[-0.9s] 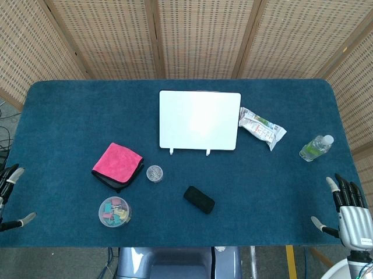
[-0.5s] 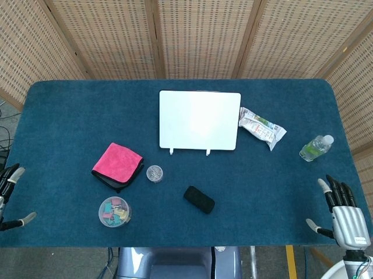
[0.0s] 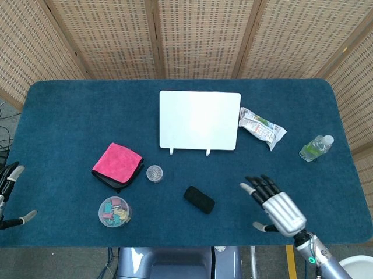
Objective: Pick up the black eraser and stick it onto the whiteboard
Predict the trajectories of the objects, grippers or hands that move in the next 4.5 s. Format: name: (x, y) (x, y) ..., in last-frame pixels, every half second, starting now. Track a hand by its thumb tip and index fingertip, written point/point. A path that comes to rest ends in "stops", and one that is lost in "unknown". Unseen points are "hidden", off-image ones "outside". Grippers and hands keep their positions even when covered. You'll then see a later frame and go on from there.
black eraser: (199, 199) (199, 199) hidden (199, 199) (200, 193) (197, 178) (203, 133) (200, 123) stops
left robot hand: (37, 212)/(24, 167) (40, 208)/(29, 163) (40, 203)/(28, 160) (41, 204)/(30, 160) (42, 204)/(31, 160) (42, 203)/(32, 159) (42, 200)/(32, 157) stops
right robot hand: (254, 224)/(241, 184) (203, 223)/(180, 191) (189, 214)/(169, 181) (198, 211)/(180, 178) (204, 202)/(191, 172) (201, 187)/(193, 164) (207, 144)/(200, 122) (204, 134)/(197, 113) (206, 134)/(195, 102) (209, 143)/(200, 107)

